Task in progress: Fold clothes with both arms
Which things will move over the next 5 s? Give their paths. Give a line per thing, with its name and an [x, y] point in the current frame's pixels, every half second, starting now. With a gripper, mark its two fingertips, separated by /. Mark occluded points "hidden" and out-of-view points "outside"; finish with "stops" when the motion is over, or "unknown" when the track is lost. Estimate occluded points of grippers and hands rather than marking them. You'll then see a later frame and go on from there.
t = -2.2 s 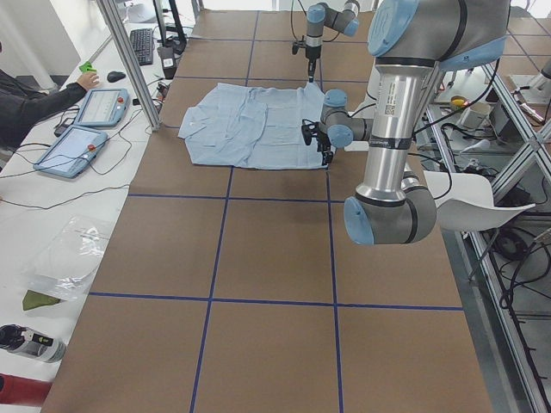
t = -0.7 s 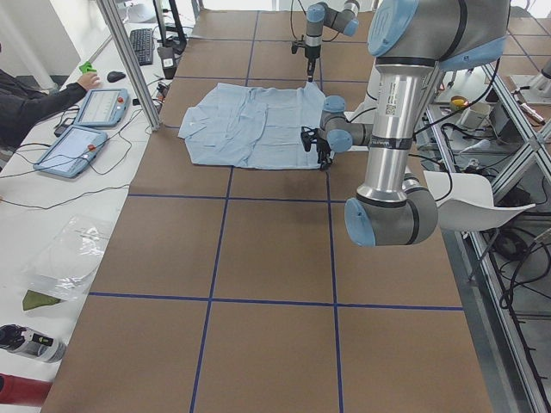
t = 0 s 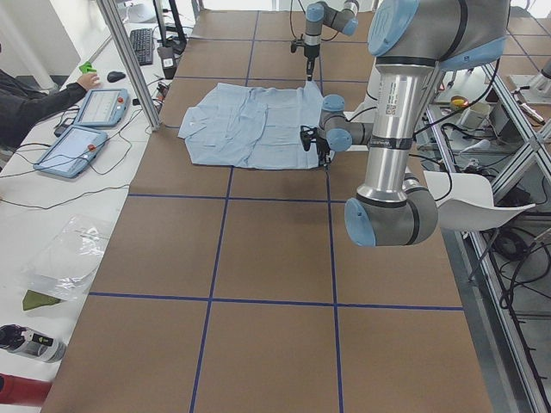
light blue shirt: [256, 127] [254, 127] [252, 127] [250, 126] [247, 126] [243, 126] [238, 126] [233, 126] [229, 125] [227, 124] [224, 123]
robot's left gripper: [320, 166]/[320, 166] [319, 165]/[319, 165] [314, 165]/[314, 165] [310, 163]/[310, 163] [304, 153]/[304, 153] [291, 146]/[291, 146] [277, 140]/[277, 140] [255, 133]/[255, 132] [233, 136]/[233, 136] [215, 135]/[215, 135] [198, 141]/[198, 140]
robot's right gripper: [310, 81]/[310, 81] [307, 78]/[307, 78] [305, 76]/[305, 76] [303, 74]/[303, 74] [299, 71]/[299, 71] [292, 69]/[292, 69] [275, 61]/[275, 61] [257, 57]/[257, 57] [241, 51]/[241, 51] [231, 53]/[231, 53] [224, 57]/[224, 57]

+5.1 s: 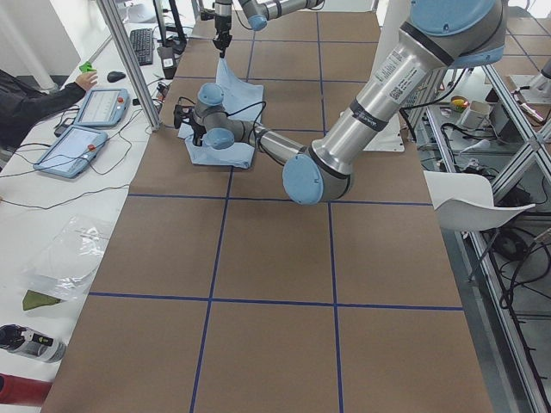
robot's left gripper: [196, 142]/[196, 142] [193, 151]/[193, 151] [193, 150]/[193, 150] [193, 147]/[193, 146] [192, 156]/[194, 139] stops
robot's right gripper: [223, 58]/[223, 58] [222, 62]/[222, 62] [221, 64]/[221, 64] [221, 66]/[221, 66] [218, 69]/[223, 66] [226, 76]/[234, 70] [247, 85]/[253, 78] [253, 90]/[259, 82] [255, 89]/[258, 85] [258, 87]/[258, 86] [266, 81]/[266, 80]

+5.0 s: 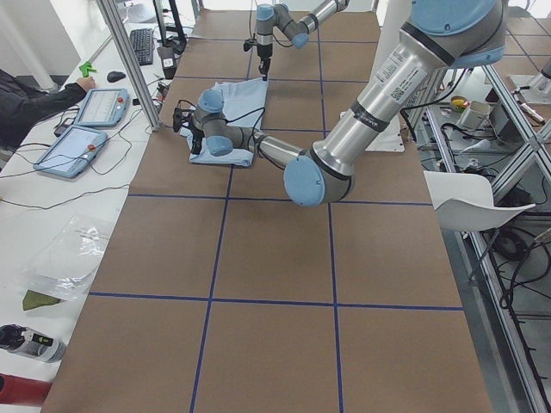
light blue shirt: [226, 122] [244, 112] [265, 104] [283, 101] [294, 102] stops
robot's left gripper: [194, 152]/[195, 133] [194, 151]/[196, 131] [196, 150]/[197, 131] [198, 154]/[199, 134] [200, 155]/[202, 135] [219, 147]/[220, 127] [256, 136]/[254, 117] [272, 135]/[267, 118] [275, 138]/[270, 122] [274, 139]/[270, 125] [272, 137]/[270, 131]
robot's right gripper: [265, 81]/[265, 81] [283, 74]/[283, 74] [313, 71]/[313, 71] [345, 76]/[345, 76] [353, 80]/[353, 79] [335, 77]/[332, 73] [308, 63]/[307, 61] [299, 57]/[298, 56] stops

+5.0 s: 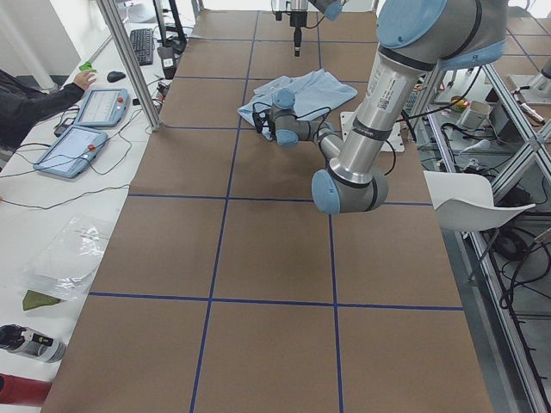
light blue shirt: [294, 102] [290, 106] [286, 110] [272, 114] [259, 118] [256, 119] stops
robot's left gripper: [272, 137]/[270, 130] [269, 133]/[269, 133] [243, 135]/[243, 134] [215, 133]/[215, 133] [201, 130]/[201, 130] [196, 127]/[196, 126] [195, 127]/[195, 127] [194, 136]/[193, 122] [209, 149]/[209, 129] [226, 148]/[225, 127] [231, 142]/[230, 121]
robot's right gripper: [297, 57]/[297, 56] [296, 56]/[296, 54] [293, 53]/[293, 52] [291, 52]/[291, 50] [289, 51]/[290, 50] [288, 52]/[288, 50] [285, 54]/[286, 52] [282, 60]/[283, 58] [286, 76]/[285, 70] [291, 97]/[287, 86] [292, 109]/[287, 96]

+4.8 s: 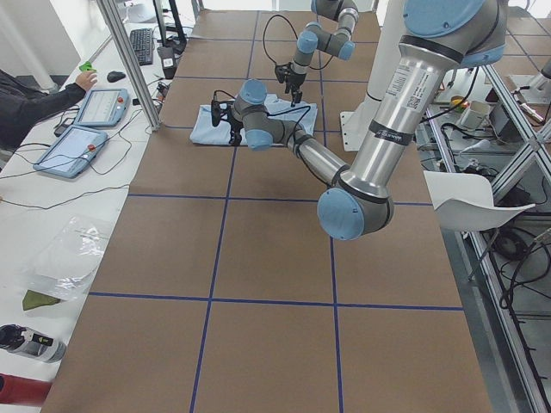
robot's right gripper: [292, 106]/[287, 94] [294, 111]/[288, 98] [295, 113]/[289, 100] [296, 114]/[290, 101] [297, 114]/[291, 101] [295, 112]/[289, 99] [293, 109]/[286, 96] [291, 103]/[284, 90] [289, 95]/[283, 82] [282, 86]/[276, 74] [270, 92]/[264, 80]

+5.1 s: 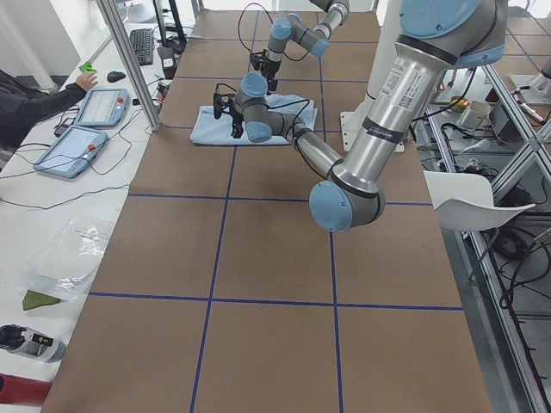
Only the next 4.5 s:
robot's left gripper: [233, 135]/[232, 114] [232, 133]/[231, 112] [231, 130]/[231, 109] [231, 128]/[231, 107] [231, 127]/[231, 106] [231, 126]/[231, 105] [231, 126]/[230, 105] [232, 125]/[232, 104] [258, 123]/[255, 102] [291, 129]/[286, 110]
robot's right gripper: [268, 96]/[262, 83] [264, 104]/[258, 93] [261, 109]/[256, 97] [262, 107]/[256, 95] [262, 105]/[256, 93] [258, 99]/[252, 87] [253, 87]/[247, 75] [247, 84]/[241, 73] [260, 76]/[254, 67] [271, 71]/[268, 64]

